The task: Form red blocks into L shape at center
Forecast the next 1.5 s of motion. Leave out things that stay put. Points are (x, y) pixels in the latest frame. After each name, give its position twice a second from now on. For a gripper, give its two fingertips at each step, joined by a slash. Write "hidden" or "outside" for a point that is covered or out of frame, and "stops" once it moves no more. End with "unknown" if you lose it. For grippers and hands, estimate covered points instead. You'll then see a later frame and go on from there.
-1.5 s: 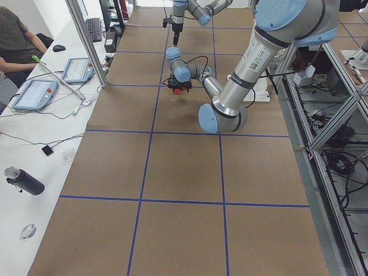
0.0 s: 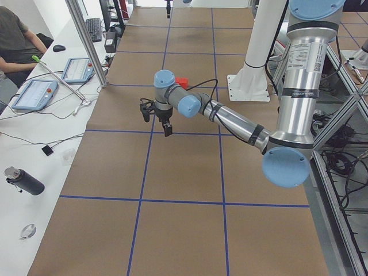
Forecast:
robot's left gripper: (167, 134)/(162, 121) (156, 157)/(158, 140) (151, 162)/(154, 145) (152, 158)/(156, 140)
robot's right gripper: (169, 19)/(169, 15) (168, 11)/(168, 7) (167, 9)/(167, 5) (167, 9)/(167, 4)

